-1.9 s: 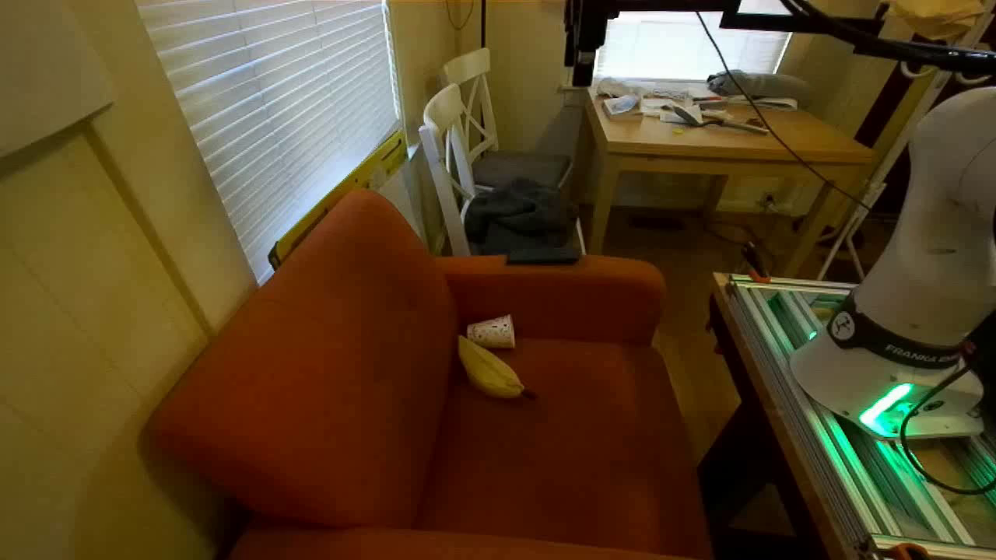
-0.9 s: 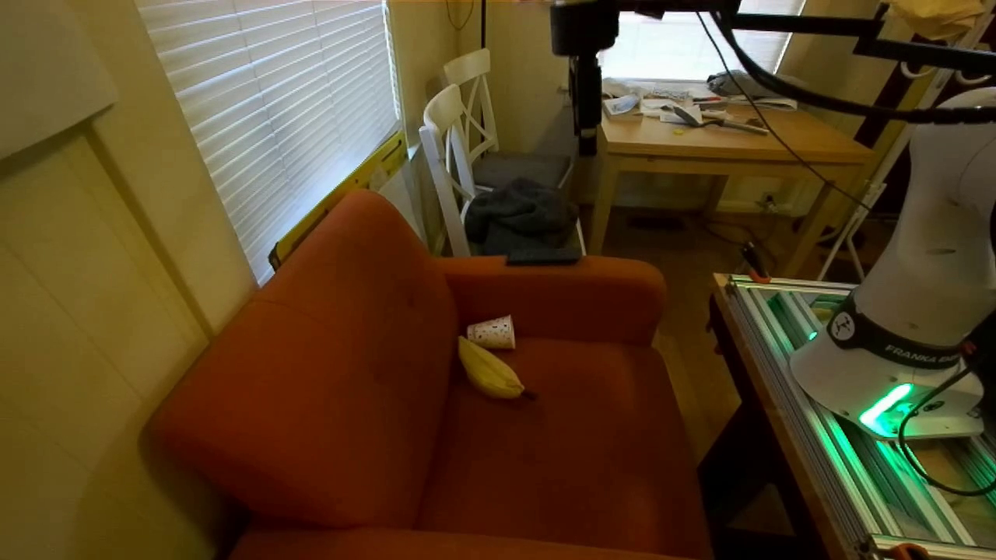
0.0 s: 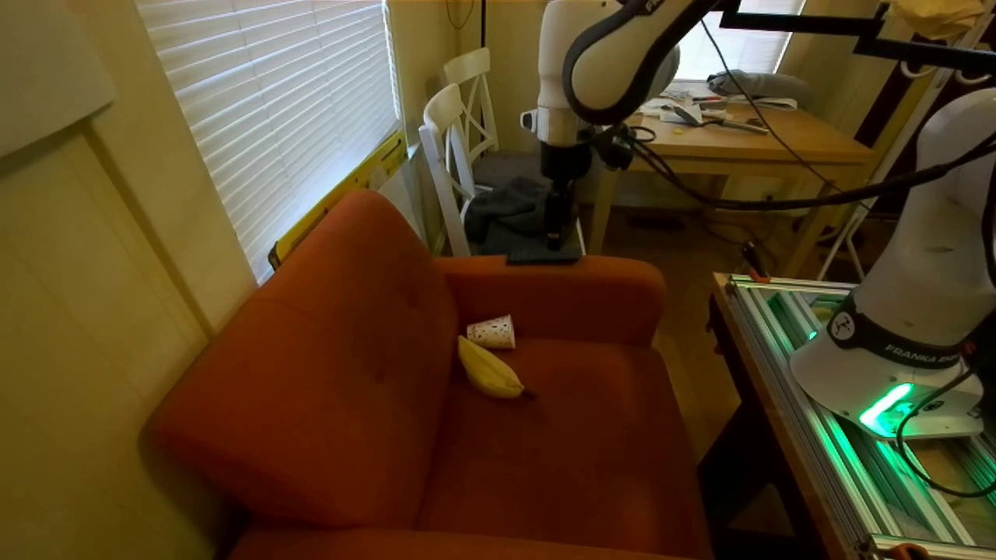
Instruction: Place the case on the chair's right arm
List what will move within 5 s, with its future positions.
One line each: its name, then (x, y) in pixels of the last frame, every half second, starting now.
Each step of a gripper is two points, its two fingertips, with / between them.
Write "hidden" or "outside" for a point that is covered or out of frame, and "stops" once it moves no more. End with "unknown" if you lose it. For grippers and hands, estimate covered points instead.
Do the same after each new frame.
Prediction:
gripper: (563, 224)/(554, 247) (562, 254)/(551, 276) (560, 263)/(550, 287) (535, 304)/(524, 330) (515, 319)/(500, 343) (510, 330)/(495, 354) (499, 340)/(486, 364) (490, 358)/(483, 372) (485, 367)/(484, 368) (482, 365)/(481, 366) (485, 352)/(485, 352)

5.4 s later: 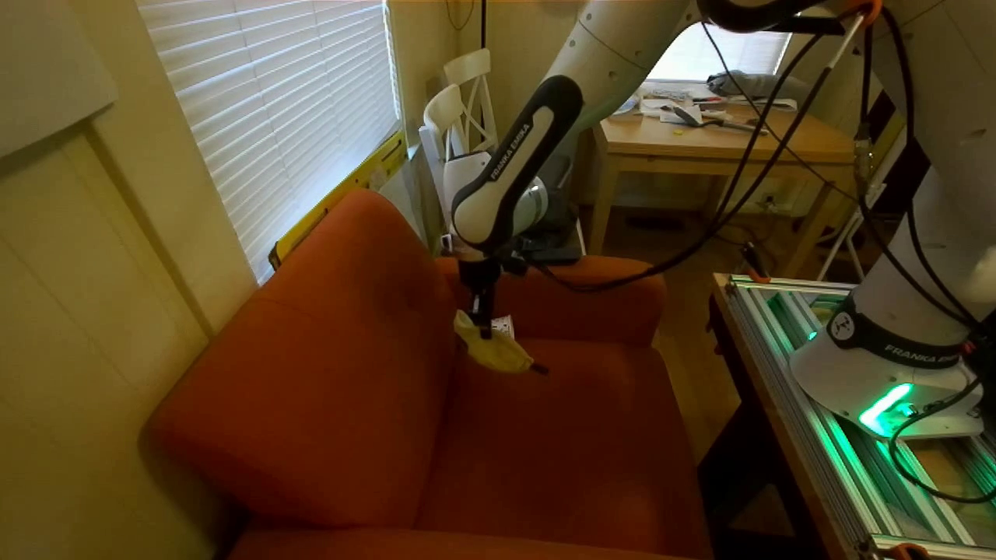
yellow banana-shaped case: (495, 347) (498, 308) (496, 282) (491, 262) (487, 249) (484, 241) (478, 246) (474, 261) (472, 279) (470, 297) (470, 299)
gripper: (488, 336)/(488, 337) (494, 297)/(494, 298) (493, 266)/(493, 267) (490, 250)/(489, 250) (487, 234)/(486, 234) (485, 227)/(484, 228) (478, 230)/(476, 231) (475, 242)/(473, 242) (476, 234)/(461, 237) (480, 228)/(452, 234) (473, 245)/(446, 254)

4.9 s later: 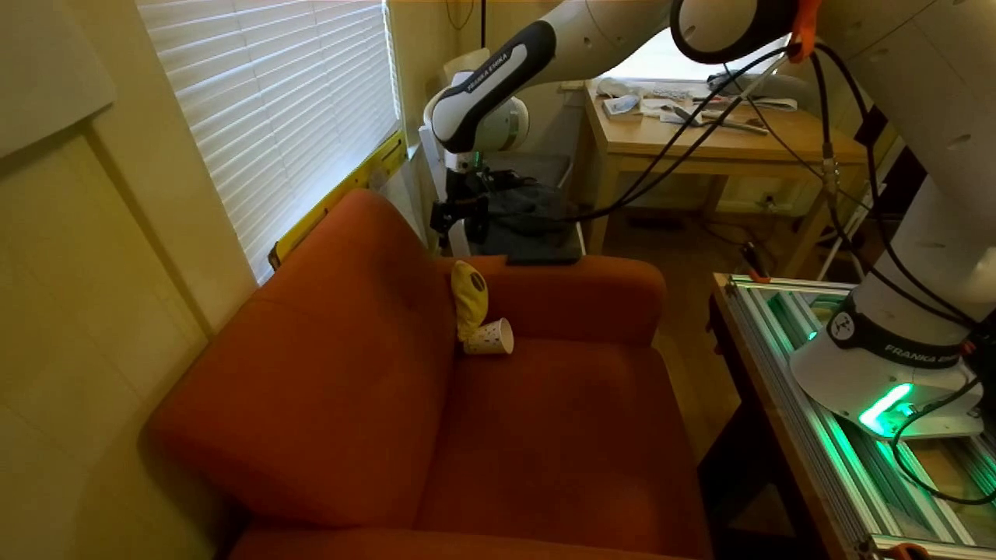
yellow banana-shaped case: (470, 299) (470, 299) (470, 299) (470, 299) (468, 283) (464, 258) (465, 247) stops
gripper: (474, 239)/(446, 247) (476, 254)/(451, 268) (473, 259)/(458, 273) (463, 266)/(459, 270) (459, 260)/(457, 262) (459, 226)/(457, 228) (466, 208)/(463, 210) (472, 216)/(470, 218) (478, 223)/(474, 226) (485, 219)/(470, 231) (493, 209)/(471, 228)

